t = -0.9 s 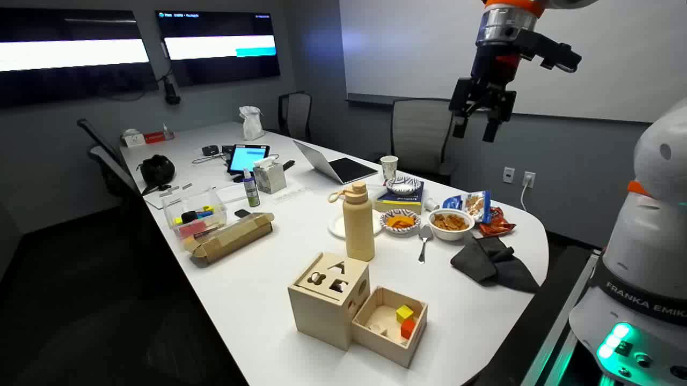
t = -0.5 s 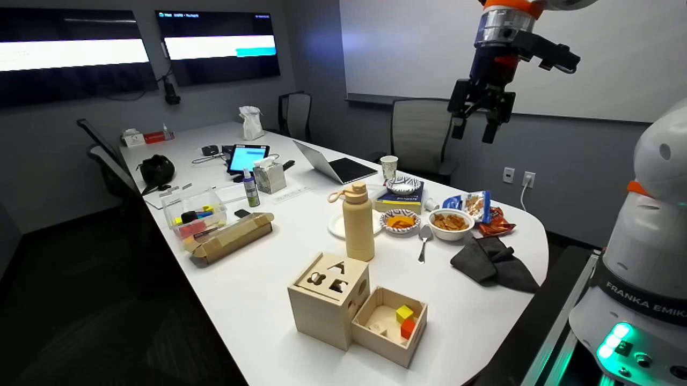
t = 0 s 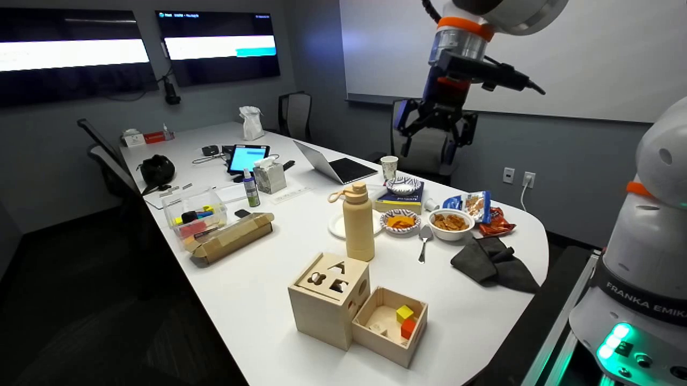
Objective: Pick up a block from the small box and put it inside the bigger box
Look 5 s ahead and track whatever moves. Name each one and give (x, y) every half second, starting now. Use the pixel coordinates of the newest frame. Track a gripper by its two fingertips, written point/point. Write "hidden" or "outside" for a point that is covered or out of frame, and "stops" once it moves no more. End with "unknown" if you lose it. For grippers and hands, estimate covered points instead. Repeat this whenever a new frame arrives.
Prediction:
plain wooden block: (378, 330) (378, 330) (378, 330) (378, 330) (378, 330) (378, 330) (378, 330) (378, 330) (376, 330) (379, 322) (387, 300)
gripper: (445, 166)/(405, 159) (410, 218)/(369, 207) (409, 270)/(374, 254) (400, 296)/(370, 276) (401, 314)/(373, 294) (398, 323)/(373, 305) (393, 330)/(374, 315) (389, 334)/(371, 320) (384, 336)/(373, 327) (386, 334)/(377, 326) (403, 316)/(392, 308)

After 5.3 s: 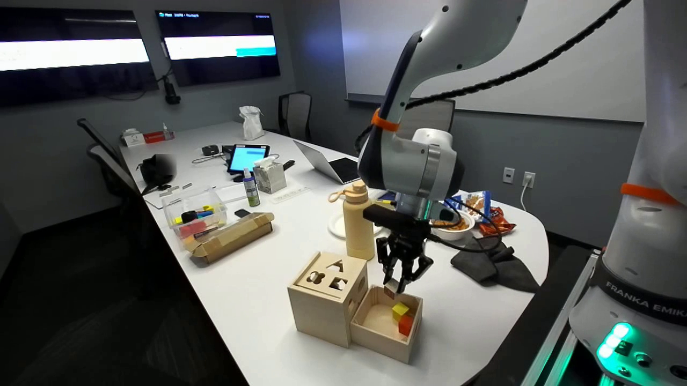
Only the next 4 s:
plain wooden block: (392, 288) (377, 254) (351, 242) (345, 255) (339, 267) (336, 277) (335, 280) (336, 280) hidden
gripper: (400, 292)/(388, 285) (386, 255)/(372, 251) (361, 242)/(346, 239) (353, 249)/(339, 247) (349, 267)/(335, 265) (346, 276)/(332, 274) (344, 279)/(331, 277) (348, 279)/(334, 278) (352, 278)/(327, 274)

